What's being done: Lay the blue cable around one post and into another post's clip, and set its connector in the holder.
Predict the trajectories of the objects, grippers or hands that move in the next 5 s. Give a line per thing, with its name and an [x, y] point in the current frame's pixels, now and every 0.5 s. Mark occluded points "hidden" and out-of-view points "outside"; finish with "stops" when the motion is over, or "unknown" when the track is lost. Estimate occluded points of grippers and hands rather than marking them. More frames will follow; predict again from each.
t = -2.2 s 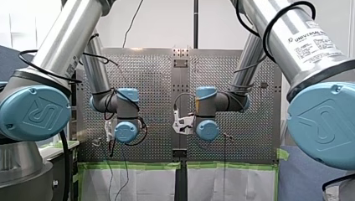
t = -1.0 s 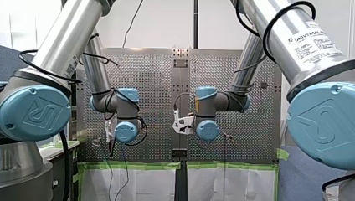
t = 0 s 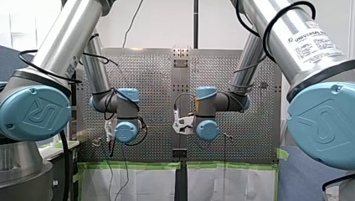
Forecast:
blue cable with connector: [125, 155] [125, 155] [125, 155] [125, 156] [124, 159] [123, 160] [122, 158] [122, 156] [121, 150] [121, 144] [120, 138]
robot's left gripper: [139, 123] [139, 123] [139, 123] [139, 123] [138, 133] [137, 137] [137, 137] [136, 131] [139, 118] [145, 99] [130, 86]
robot's right gripper: [190, 118] [190, 118] [190, 118] [190, 118] [190, 118] [188, 120] [185, 129] [184, 123] [187, 105] [187, 89] [183, 82]

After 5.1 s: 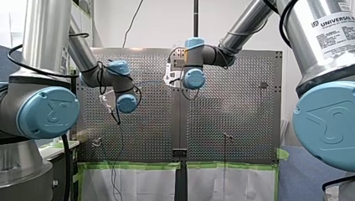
blue cable with connector: [120, 137] [112, 129] [108, 123] [103, 118] [100, 115] [98, 113] [98, 116] [99, 118] [100, 119] [102, 120] [104, 120]
robot's left gripper: [127, 85] [117, 74] [112, 60] [101, 46] [99, 42] [93, 43] [90, 54] [90, 63] [93, 68] [97, 72] [100, 75]
robot's right gripper: [181, 81] [175, 72] [171, 60] [169, 53] [164, 51] [163, 45] [161, 47] [162, 52] [166, 54] [172, 57] [178, 61]

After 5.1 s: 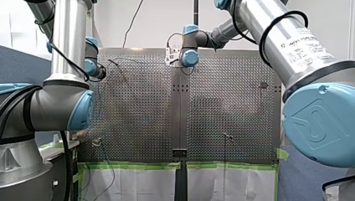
blue cable with connector: [105, 120] [106, 120] [108, 122] [109, 122] [111, 119] [112, 114] [115, 111] [123, 108] [130, 104] [135, 105] [140, 106]
robot's left gripper: [102, 75] [104, 75] [106, 78] [109, 76] [106, 78] [103, 79] [103, 79] [102, 78] [104, 84] stops
robot's right gripper: [178, 62] [178, 66] [180, 72] [182, 81] [189, 88] [201, 96] [214, 103] [231, 110] [249, 117] [258, 137] [269, 152]

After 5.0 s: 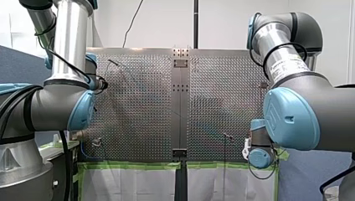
blue cable with connector: [140, 106] [143, 106] [142, 107] [140, 109] [139, 112] [139, 114] [138, 116] [136, 119] [135, 122] [134, 123] [134, 124]
robot's right gripper: [269, 152] [276, 144] [269, 145] [263, 139] [257, 141] [257, 142] [253, 144] [246, 145] [240, 145] [234, 146] [232, 146]

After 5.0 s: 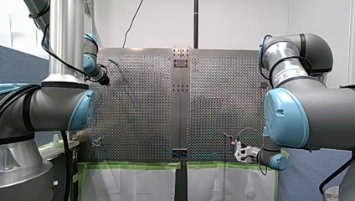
robot's left gripper: [106, 82] [102, 75] [101, 60] [104, 43] [106, 56] [106, 54] [106, 53] [105, 56] [103, 58] [103, 58] [110, 49]

